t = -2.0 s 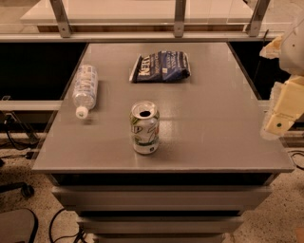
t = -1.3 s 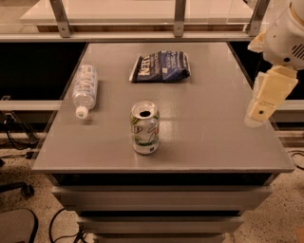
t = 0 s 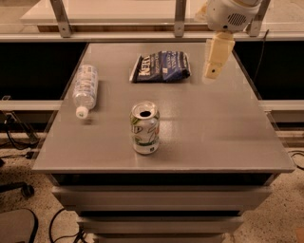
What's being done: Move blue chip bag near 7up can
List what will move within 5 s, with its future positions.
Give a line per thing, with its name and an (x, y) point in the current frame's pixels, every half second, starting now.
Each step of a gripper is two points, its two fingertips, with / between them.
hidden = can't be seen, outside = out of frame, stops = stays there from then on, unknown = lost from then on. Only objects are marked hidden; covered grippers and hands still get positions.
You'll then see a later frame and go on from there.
robot gripper with yellow fingers: (208, 81)/(197, 18) (194, 82)/(180, 17) (174, 82)/(158, 16) (164, 80)/(150, 17) (156, 79)/(144, 19) (152, 78)/(141, 23) (154, 78)/(144, 27) (159, 81)/(150, 33) (161, 83)/(153, 38) (163, 85)/(155, 43) (164, 88)/(157, 48)

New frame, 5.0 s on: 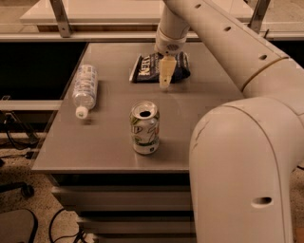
blue chip bag: (160, 68) (161, 69) (161, 66) (162, 62) (162, 57) (166, 60) (166, 64) (168, 68) (168, 72) (165, 76) (161, 81)
robot gripper with yellow fingers: (164, 88)/(157, 48) (161, 80)/(158, 63) (160, 73)/(158, 63) (159, 65)/(157, 59) (158, 58)/(156, 52) (161, 61)/(158, 54) (161, 65)/(159, 58) (162, 69)/(159, 62) (162, 72)/(159, 65) (159, 76)/(156, 69) (154, 81)/(152, 74)

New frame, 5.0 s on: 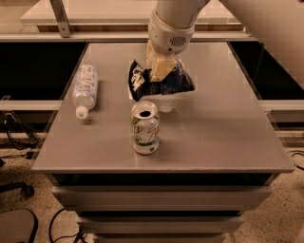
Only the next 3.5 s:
blue chip bag: (161, 81) (154, 89) (148, 96) (142, 102) (140, 105) (137, 110) (134, 119) (134, 119)
7up can: (145, 128) (145, 128) (145, 128) (145, 128) (145, 128) (145, 128) hidden (259, 235)
robot gripper with yellow fingers: (154, 81)/(152, 74) (148, 89)/(145, 82) (142, 97)/(139, 89) (137, 103)/(135, 95) (135, 106)/(133, 98) (138, 112)/(129, 92) (148, 126)/(121, 71) (148, 126)/(121, 71)

